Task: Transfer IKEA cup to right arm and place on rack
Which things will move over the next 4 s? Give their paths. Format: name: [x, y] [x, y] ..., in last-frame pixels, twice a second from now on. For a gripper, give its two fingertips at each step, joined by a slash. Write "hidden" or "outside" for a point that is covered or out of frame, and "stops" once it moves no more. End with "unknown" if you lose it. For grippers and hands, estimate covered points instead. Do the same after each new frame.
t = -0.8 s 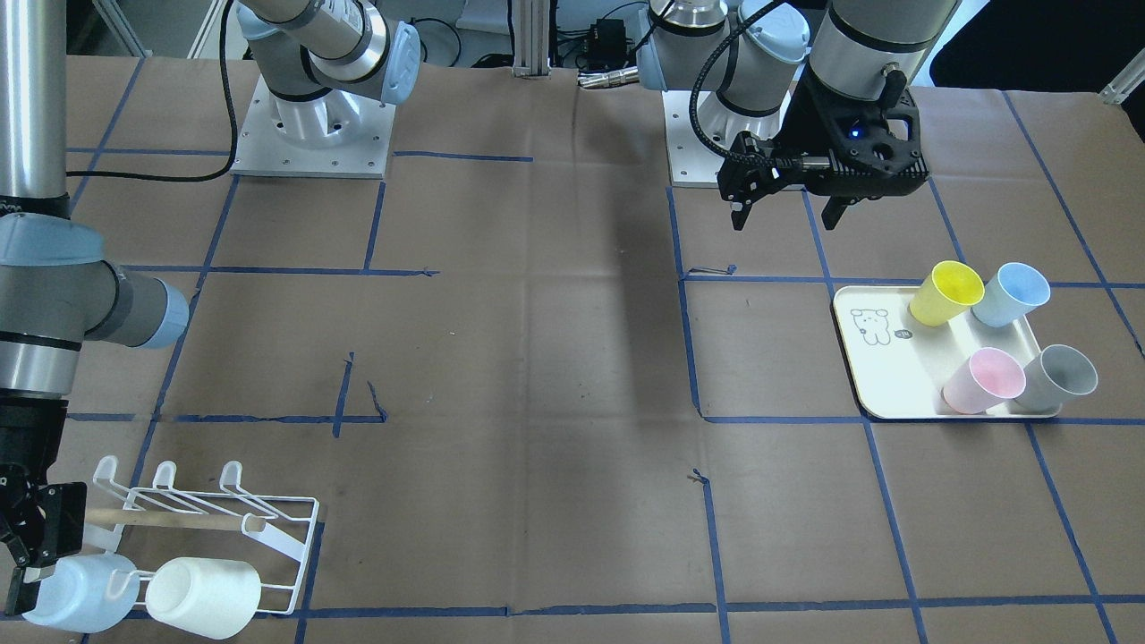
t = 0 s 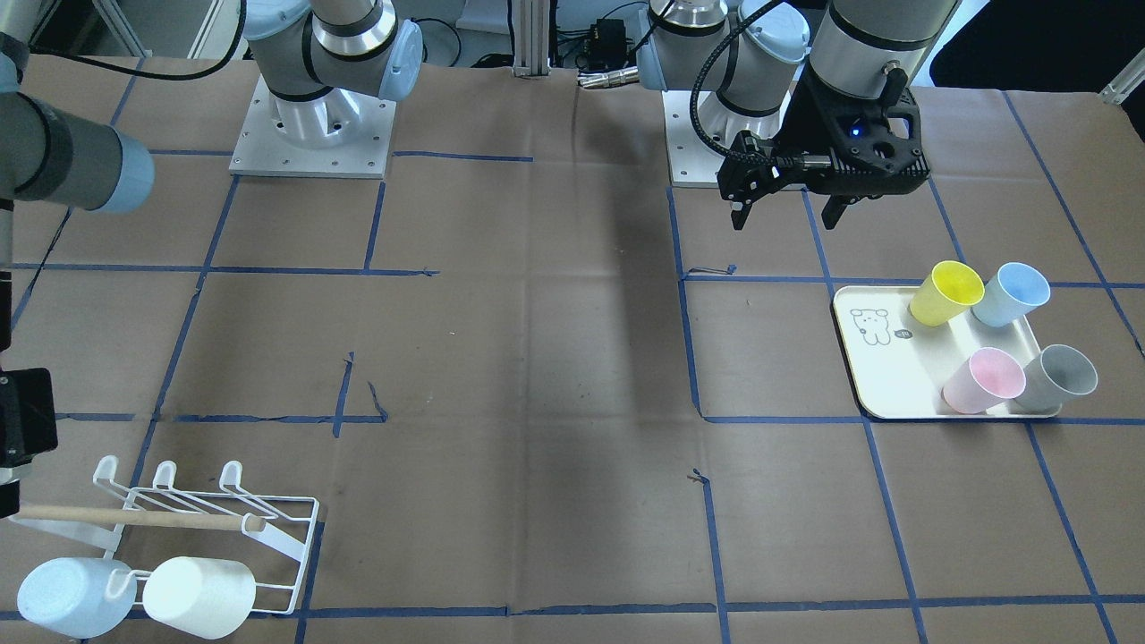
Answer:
robot's right gripper: outside [112, 431]/[13, 422] [257, 326]/[158, 323] [302, 267]/[209, 266] [302, 234]/[208, 234] stops

